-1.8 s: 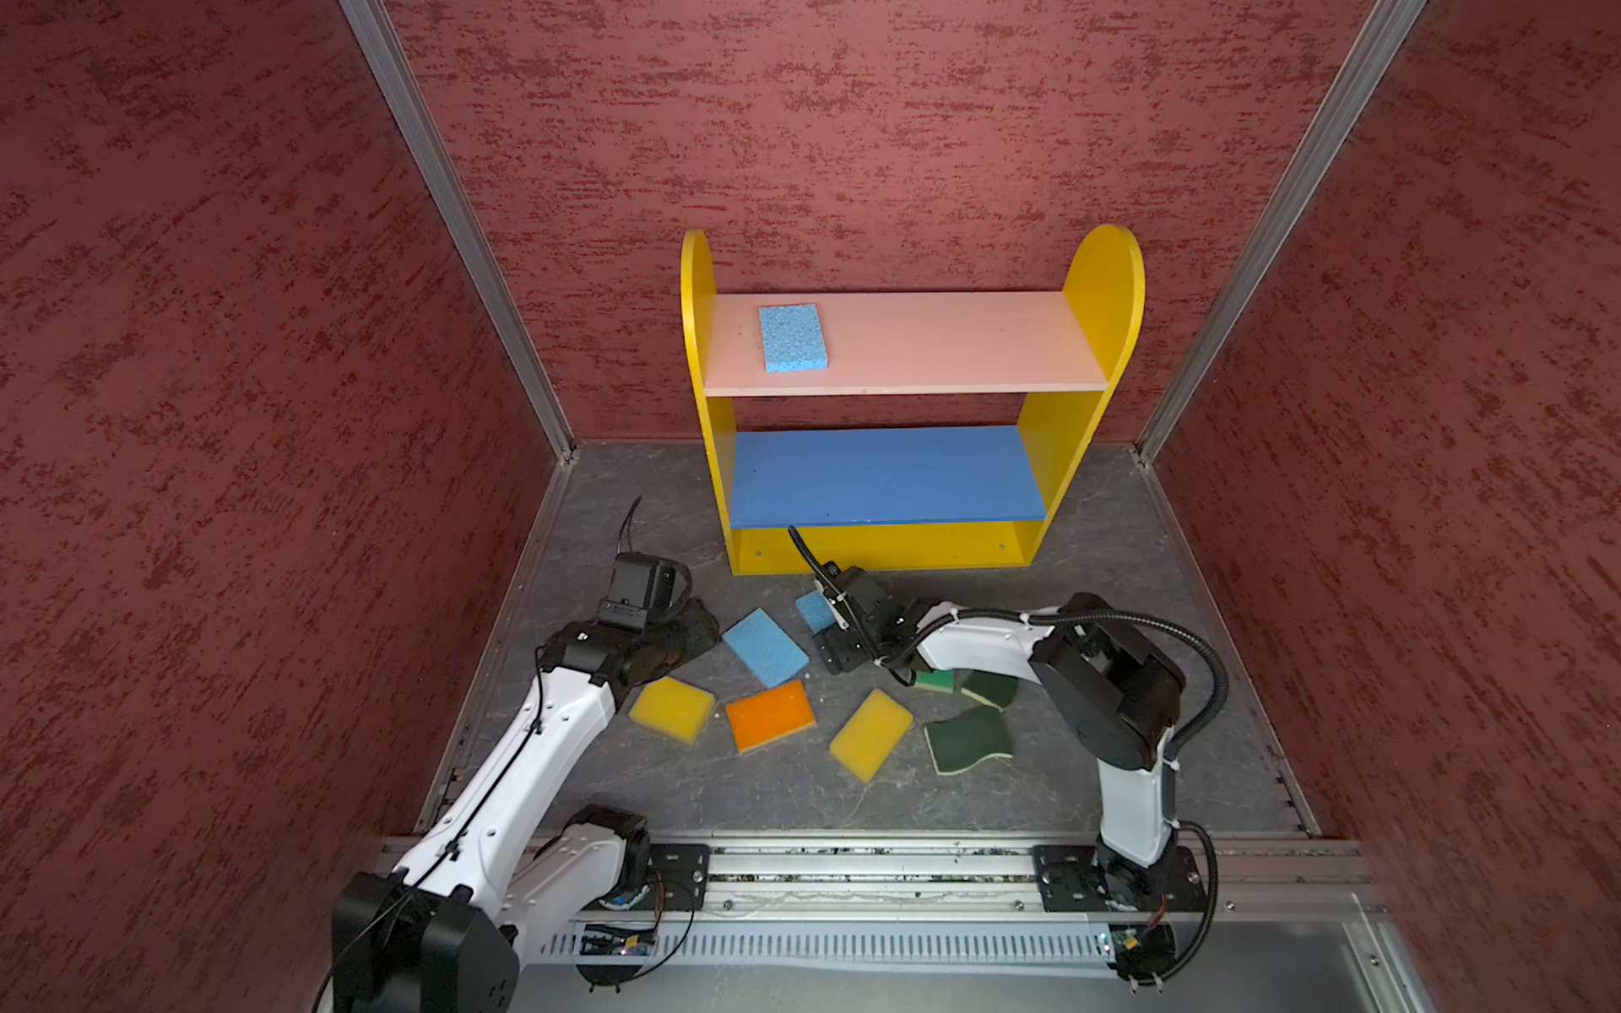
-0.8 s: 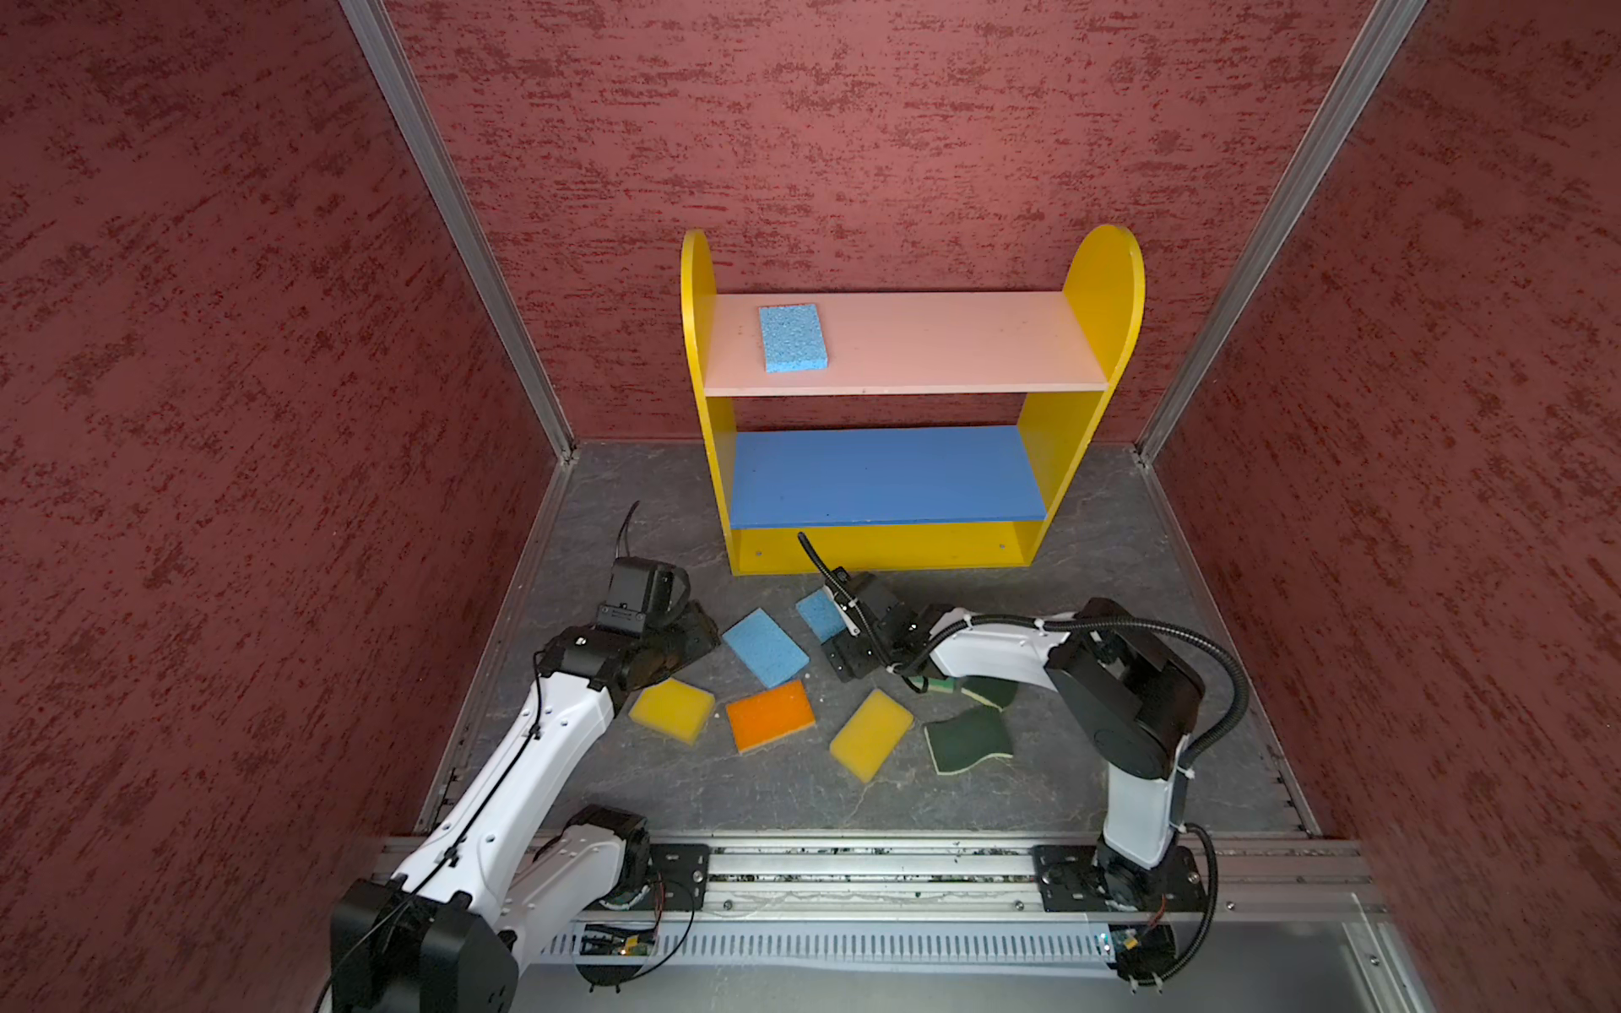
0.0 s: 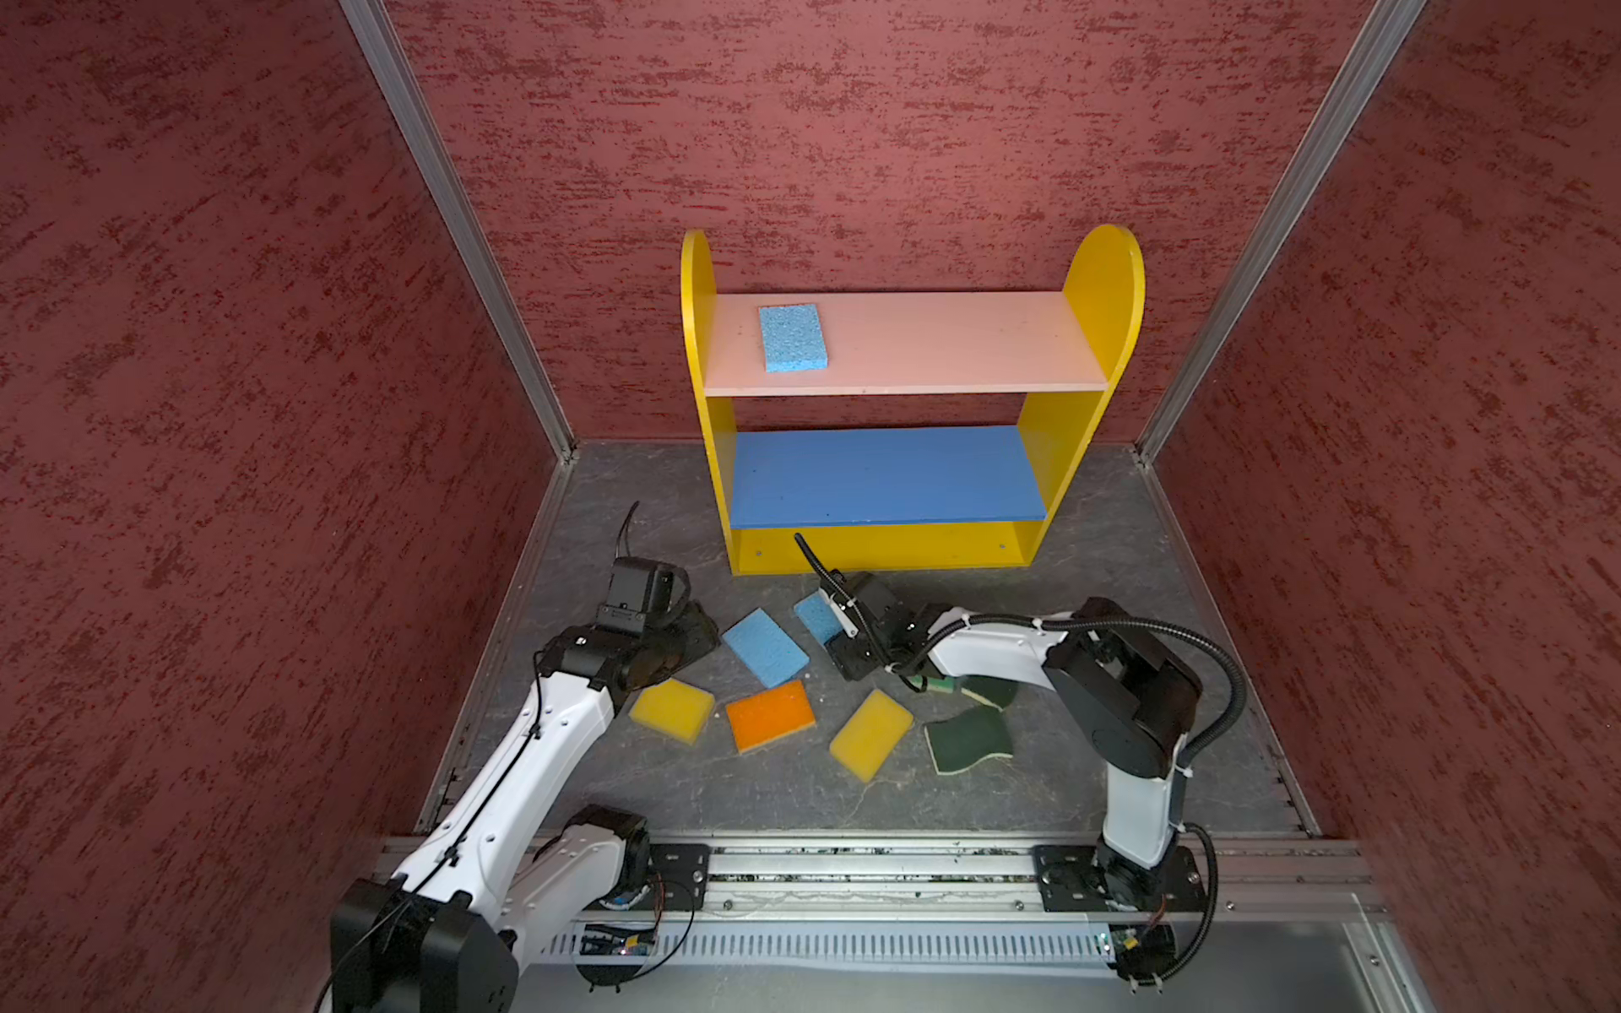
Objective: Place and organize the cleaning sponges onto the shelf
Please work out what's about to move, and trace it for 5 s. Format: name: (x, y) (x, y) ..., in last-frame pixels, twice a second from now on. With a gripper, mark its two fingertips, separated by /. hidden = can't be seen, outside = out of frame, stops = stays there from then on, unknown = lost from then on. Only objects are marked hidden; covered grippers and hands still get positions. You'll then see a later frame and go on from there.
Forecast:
blue sponge: (823, 620) (839, 629) (864, 608) (881, 546) (899, 484) (927, 410) (990, 349) (1018, 324) (1026, 314) stops
left gripper: (707, 613)/(719, 636) (702, 608)/(717, 631) (699, 588)/(714, 610) (704, 565)/(721, 588) (709, 542)/(727, 565) stops
right gripper: (833, 631)/(831, 646) (847, 640)/(844, 655) (874, 620)/(869, 636) (892, 565)/(886, 581) (909, 509)/(904, 527) (937, 441)/(929, 463) (995, 382)/(988, 405) (1021, 349)/(1011, 367) (1026, 337)/(1016, 352) stops

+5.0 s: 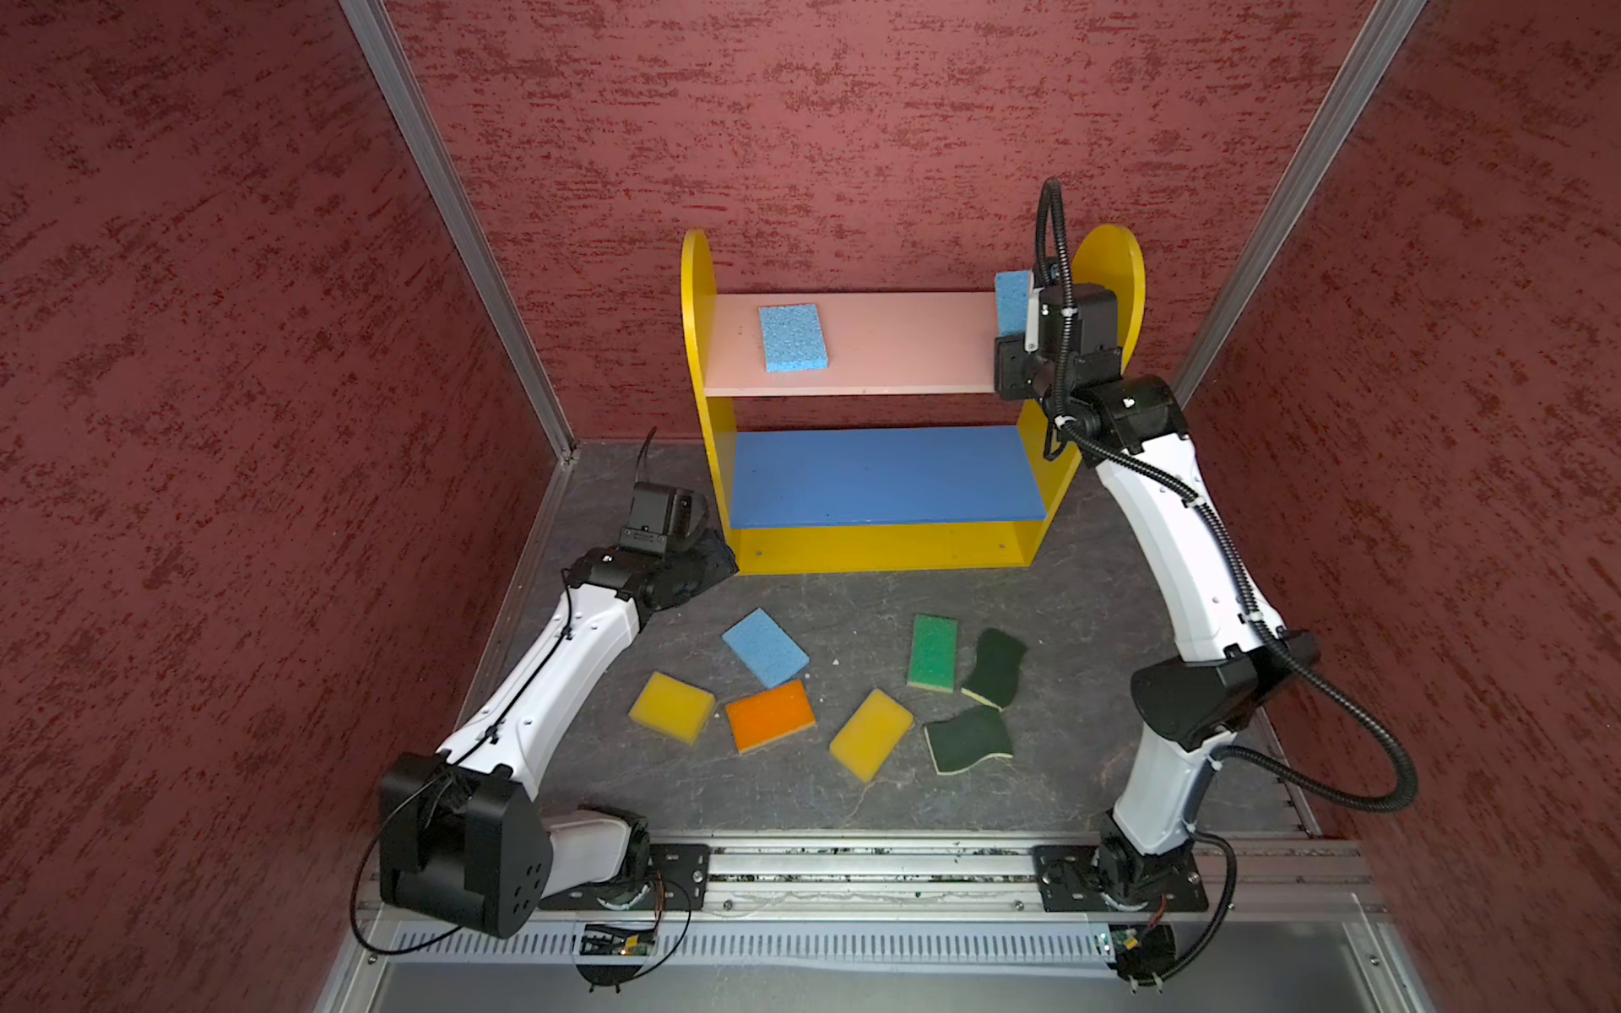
right gripper: (1023, 334)/(1011, 349) (1026, 334)/(1006, 347) (1031, 334)/(1000, 344) (1036, 334)/(995, 342) (1036, 334)/(996, 342) (1036, 334)/(1000, 342) (1033, 339)/(1000, 347) (1030, 341)/(999, 349) (1028, 344)/(998, 351) (1029, 350)/(998, 357) (1034, 365)/(1000, 371)

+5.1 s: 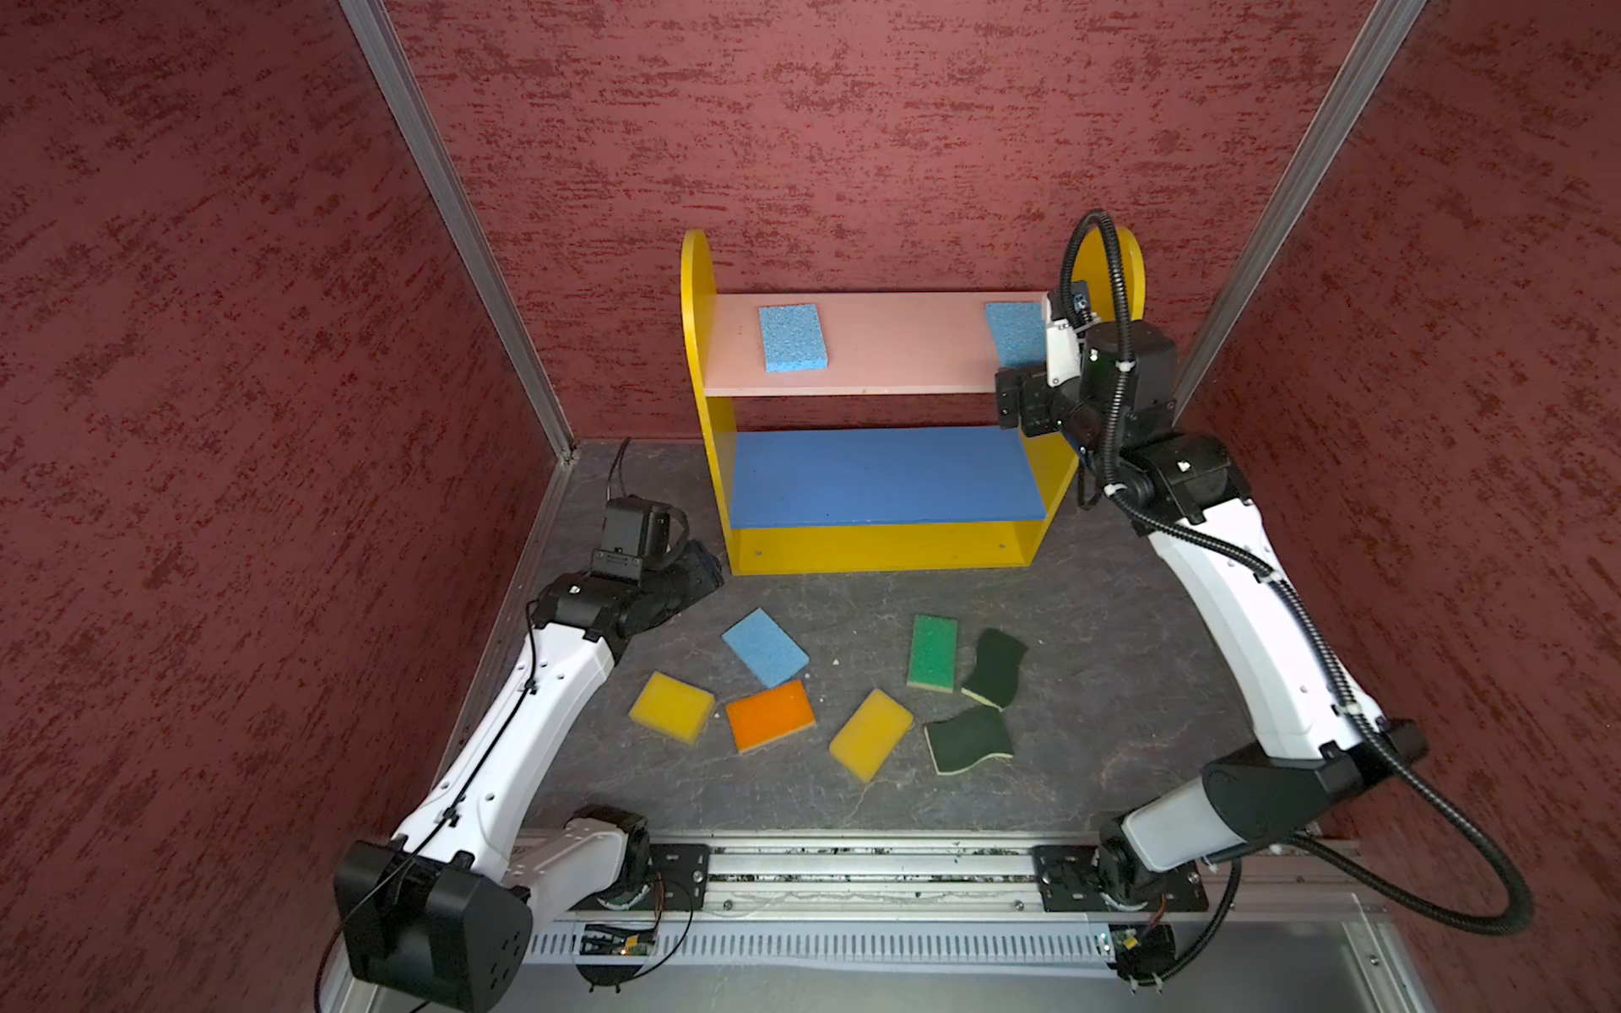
blue sponge: (765, 648) (765, 648) (765, 648) (765, 648) (765, 648) (765, 648) (765, 648) (767, 650) (786, 647) (806, 648) (825, 652)
left gripper: (707, 550)/(722, 577) (707, 567)/(724, 595) (712, 600)/(728, 626) (718, 632)/(731, 657) (723, 650)/(756, 651) (728, 666)/(787, 636) (729, 673)/(801, 635) (733, 674)/(809, 636) (753, 666)/(825, 638) (774, 661)/(840, 649) (795, 659)/(854, 663)
right gripper: (1036, 370)/(1000, 375) (1051, 382)/(1054, 443) (1029, 480)/(1033, 530) (1007, 578)/(1012, 616) (998, 596)/(1003, 631) stops

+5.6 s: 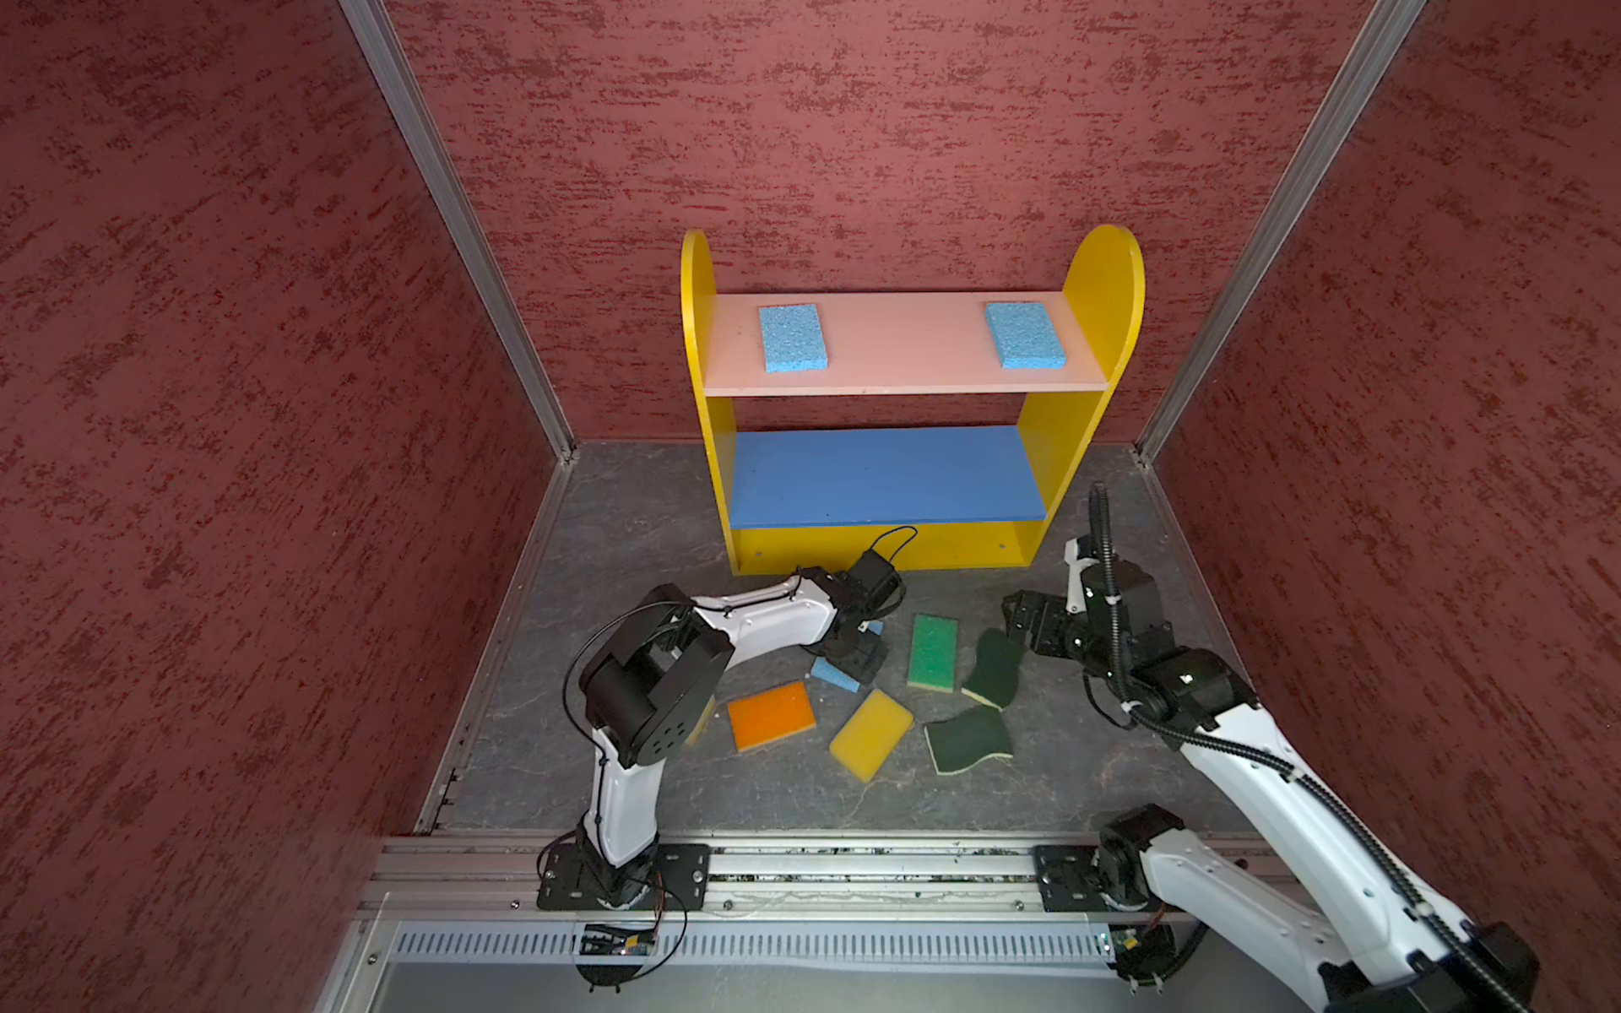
blue sponge: (848, 656) (850, 656) (851, 658) (851, 661) hidden hidden hidden hidden (926, 458) (963, 377) (952, 338)
left gripper: (821, 656)/(871, 679) (821, 669)/(866, 690) (821, 678)/(861, 701) (825, 678)/(859, 696) (830, 674)/(858, 687) (833, 671)/(859, 683) (859, 645)/(885, 656) (880, 599)/(903, 610) (915, 484)/(927, 500) (948, 405)/(955, 423) (940, 363)/(946, 383)

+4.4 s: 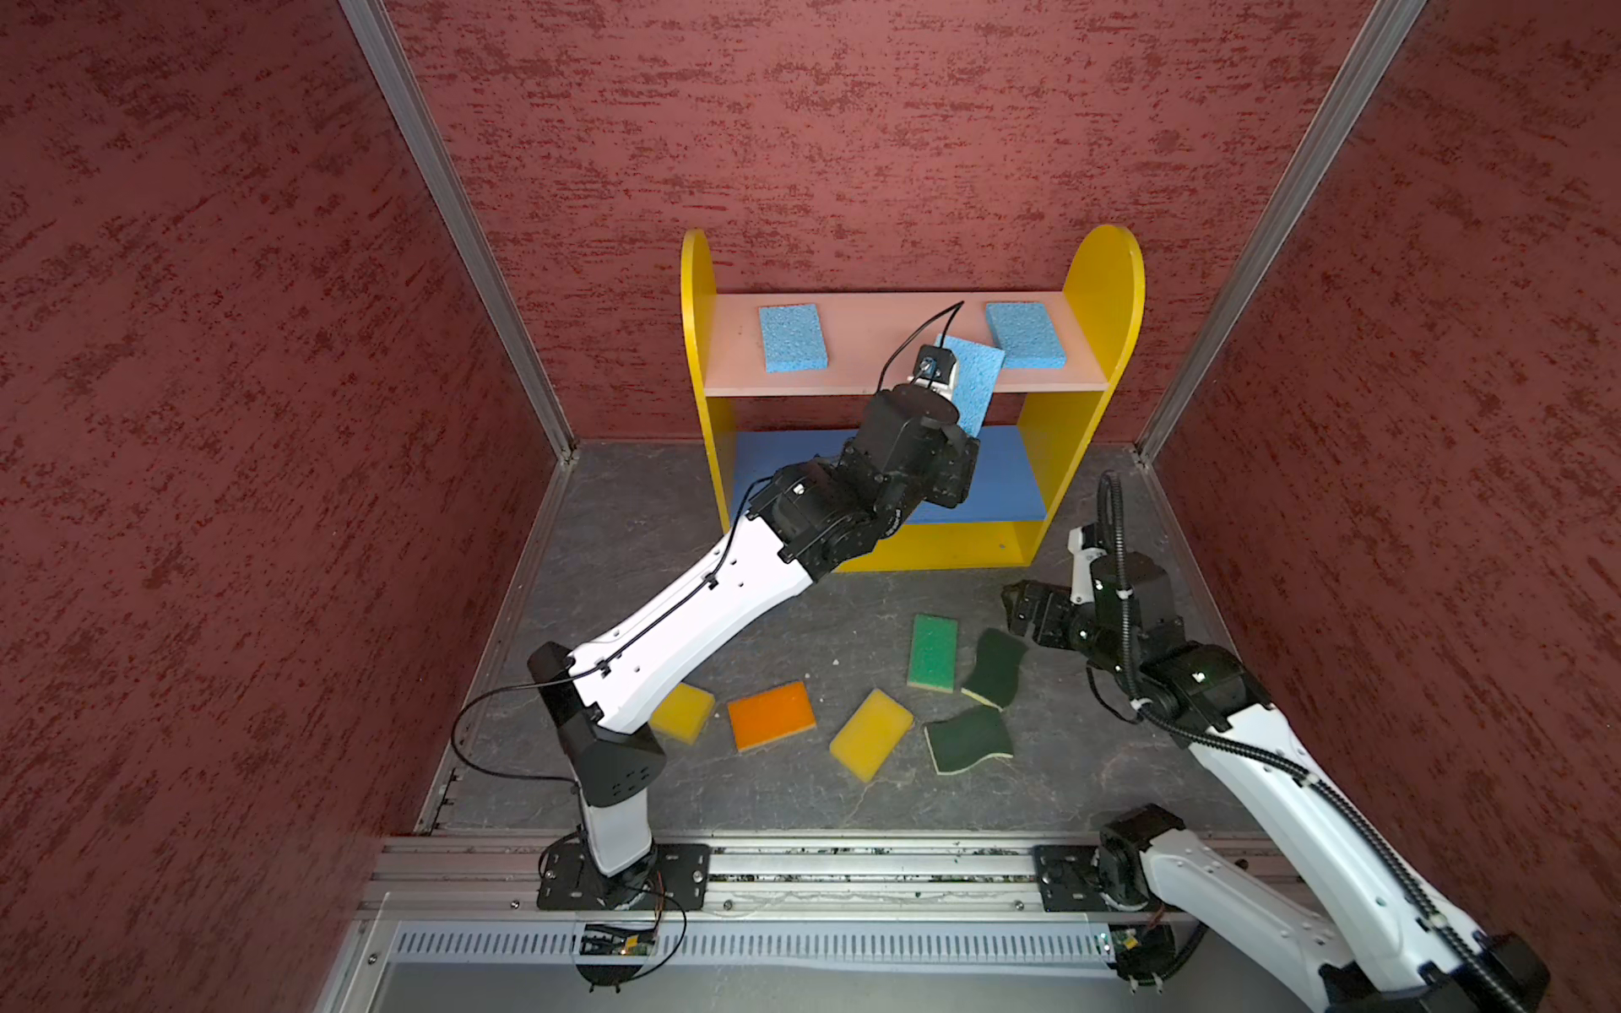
blue sponge: (965, 385) (954, 345) (944, 322) (938, 311) (931, 303) (923, 302) (926, 322) (929, 342) stops
left gripper: (950, 413)/(957, 431) (942, 372)/(948, 391) (934, 345)/(939, 365) (931, 333)/(936, 354) (928, 326)/(934, 346) (923, 324)/(932, 345) (913, 332)/(942, 346) (904, 339)/(952, 347) (900, 339)/(950, 349) (891, 345)/(940, 356) (854, 378)/(889, 402)
right gripper: (1003, 590)/(1008, 626) (1001, 590)/(1006, 626) (1000, 590)/(1005, 625) (995, 588)/(1000, 624) (993, 588)/(999, 624) (993, 590)/(1000, 625) (993, 591)/(1000, 627) (993, 593)/(1000, 628) (993, 593)/(1000, 628) (995, 574)/(1007, 614) (978, 501)/(993, 541)

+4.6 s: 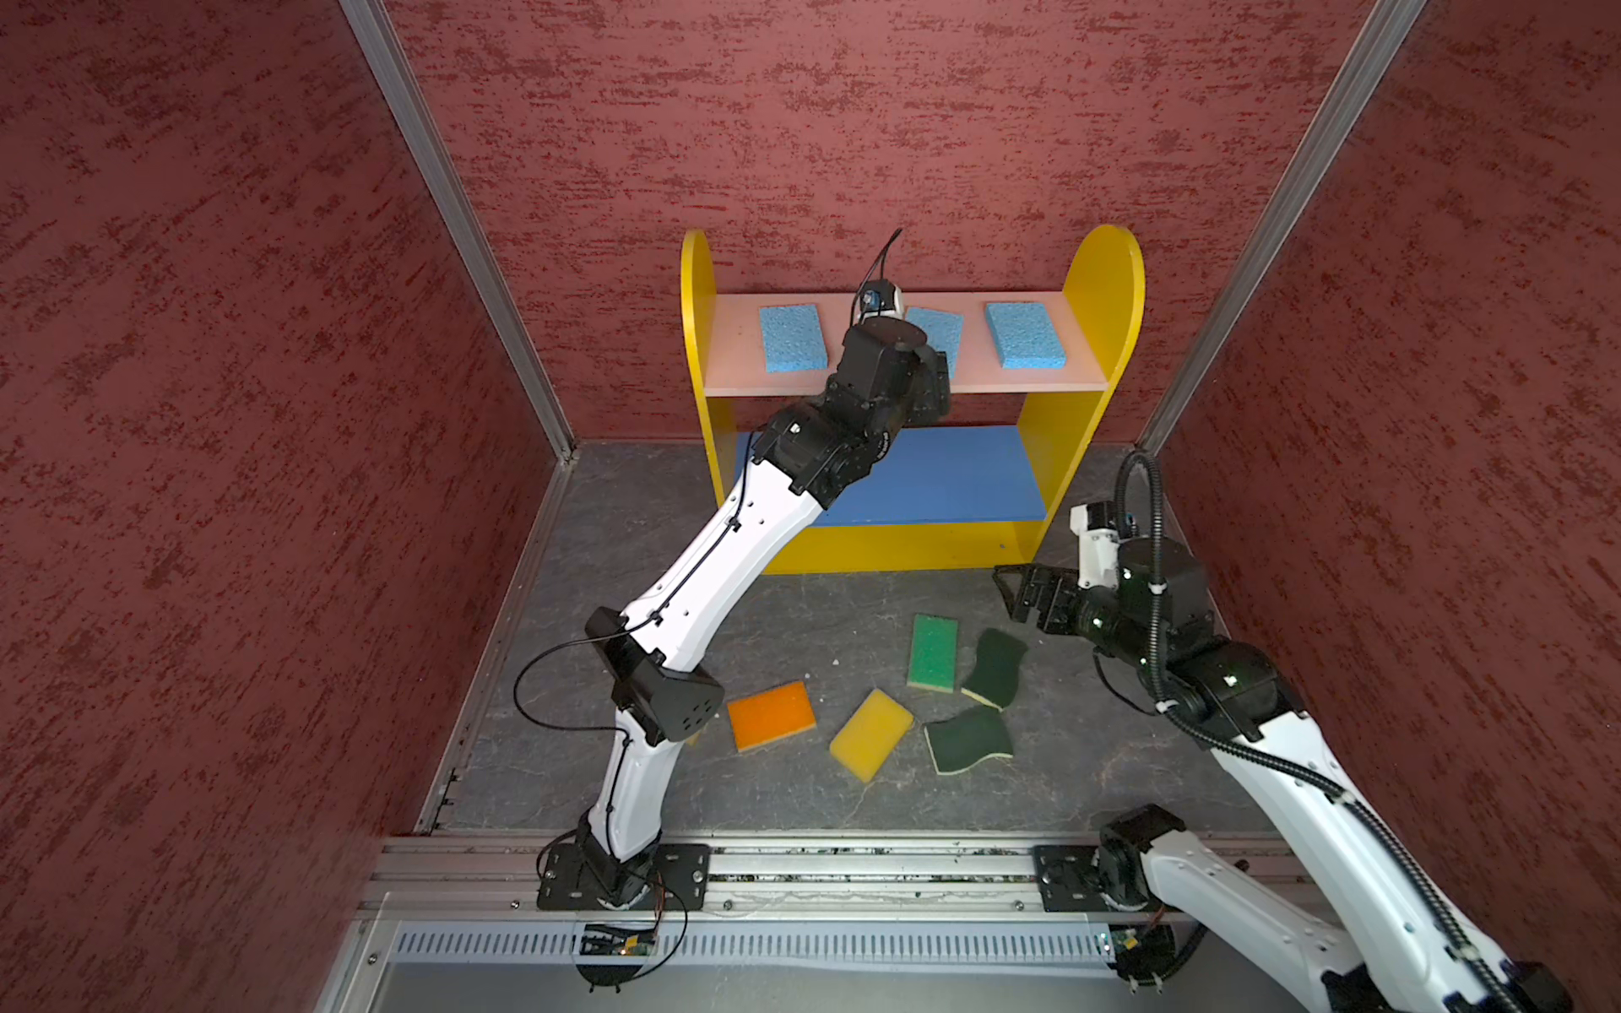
left gripper: (889, 347)/(937, 357) (845, 386)/(877, 413) (801, 425)/(816, 468) (765, 446)/(769, 500) (740, 441)/(742, 496) (729, 438)/(732, 494) stops
right gripper: (995, 570)/(1008, 610) (974, 484)/(990, 524) (953, 398)/(971, 437) (939, 345)/(957, 381) (937, 339)/(950, 372) (929, 337)/(940, 367) (935, 337)/(942, 367) (929, 333)/(937, 365) (921, 329)/(930, 363) stops

